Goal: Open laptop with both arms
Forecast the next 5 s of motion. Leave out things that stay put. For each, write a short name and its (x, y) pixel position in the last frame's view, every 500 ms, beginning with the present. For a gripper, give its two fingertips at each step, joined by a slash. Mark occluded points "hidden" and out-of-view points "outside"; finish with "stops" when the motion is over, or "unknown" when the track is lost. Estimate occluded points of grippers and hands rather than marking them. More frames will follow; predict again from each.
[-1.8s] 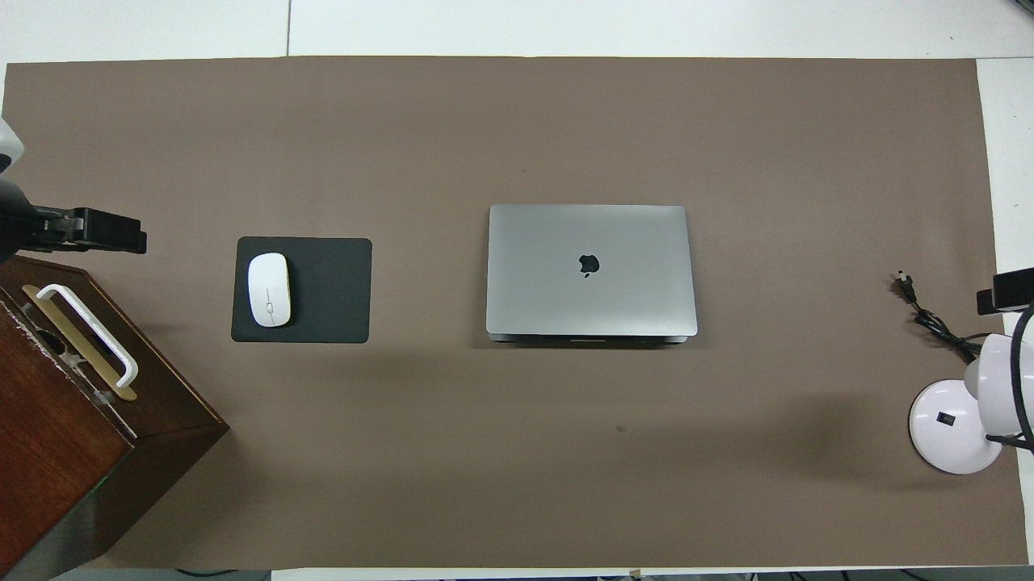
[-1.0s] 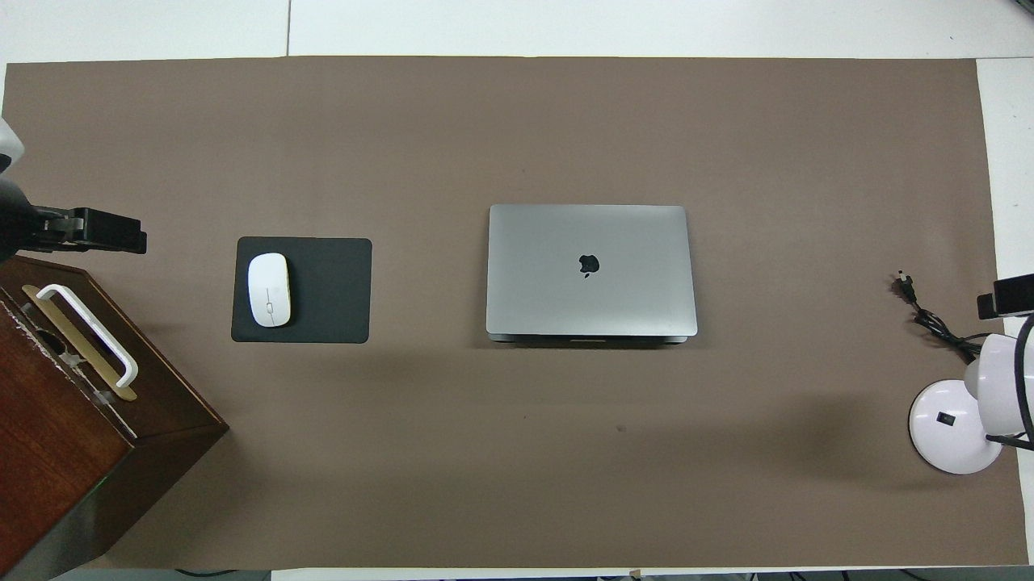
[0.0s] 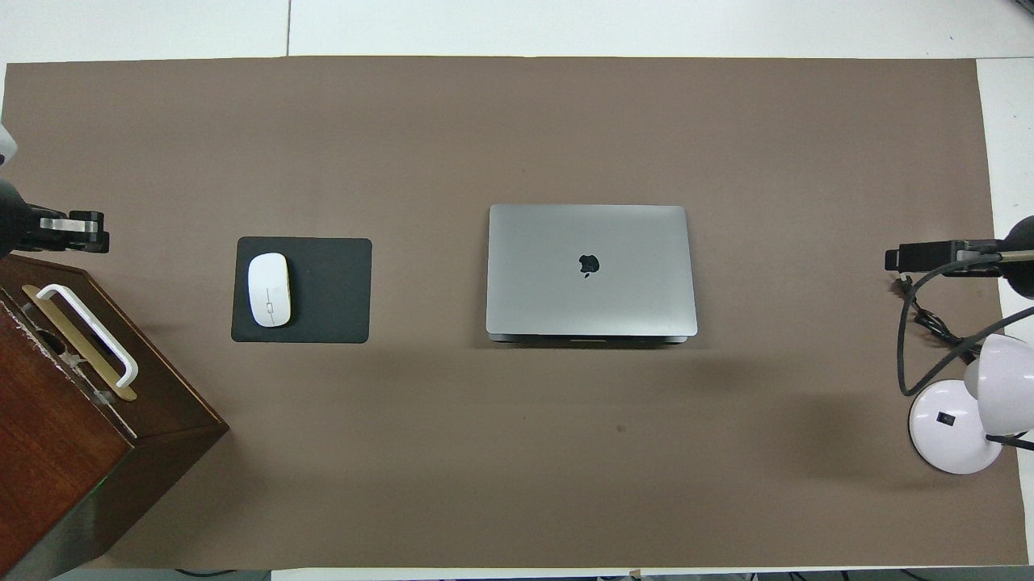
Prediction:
robot's left gripper: (99, 237)/(98, 237) (141, 247)/(141, 247) (237, 286)/(236, 286) (323, 311)/(322, 311) (416, 329)/(415, 329) (459, 342)/(458, 342) (475, 339)/(474, 339) (486, 319)/(486, 319) stops
robot's right gripper: (946, 262)/(877, 258) (875, 273)/(824, 249) (786, 288)/(752, 255) (703, 326)/(677, 289) (652, 376)/(627, 339) (645, 383)/(618, 346) (648, 356)/(622, 318) (644, 336)/(619, 298) (640, 328)/(614, 289) (629, 312)/(605, 272) (619, 289)/(595, 248)

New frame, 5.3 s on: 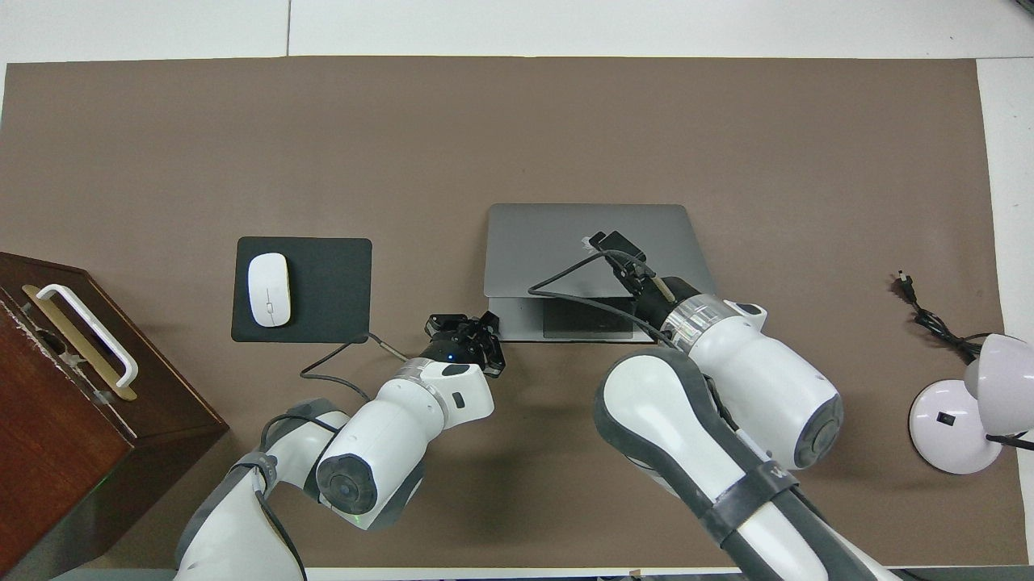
silver laptop: (595, 273) (591, 271) (595, 252) stops
robot's left gripper: (490, 314)/(490, 313) (490, 314)/(490, 313) (490, 314)/(490, 313) (490, 314)/(490, 313) (491, 314)/(490, 313) (491, 314)/(490, 313) (491, 312)/(491, 312) (478, 298)/(478, 298) (441, 292)/(441, 291) (394, 276)/(394, 276) (299, 275)/(298, 275)
robot's right gripper: (620, 257)/(598, 213) (628, 208)/(607, 162) (644, 176)/(624, 128) (642, 168)/(622, 118) (611, 138)/(591, 83) outside outside (964, 170)/(871, 168) (975, 270)/(887, 258) outside/(945, 250) outside/(960, 253)

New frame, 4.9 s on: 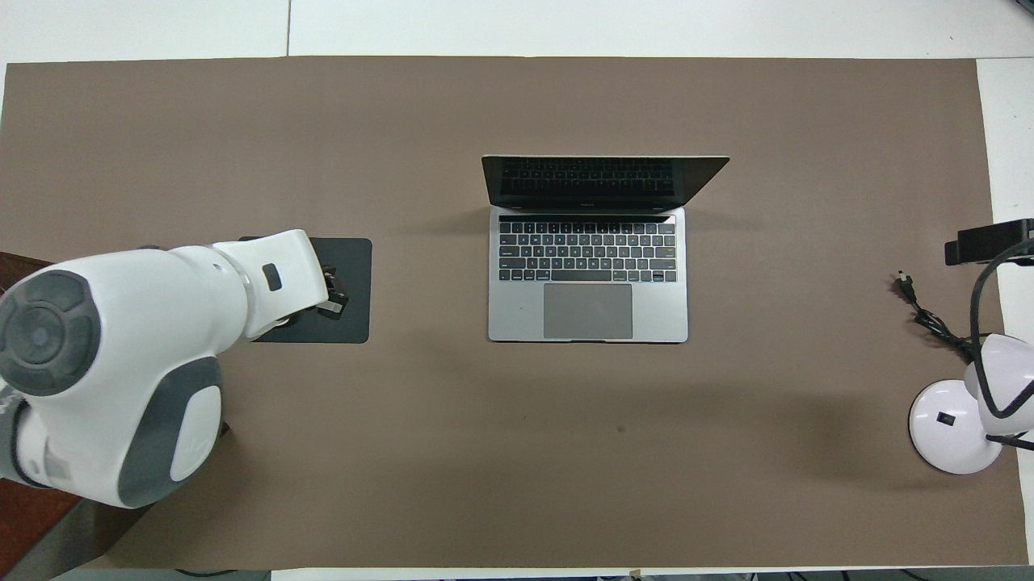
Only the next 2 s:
robot's left gripper: (326, 270)/(325, 270) (222, 284)/(221, 284) (174, 281)/(125, 279) (124, 275)/(41, 282) (94, 269)/(2, 275)

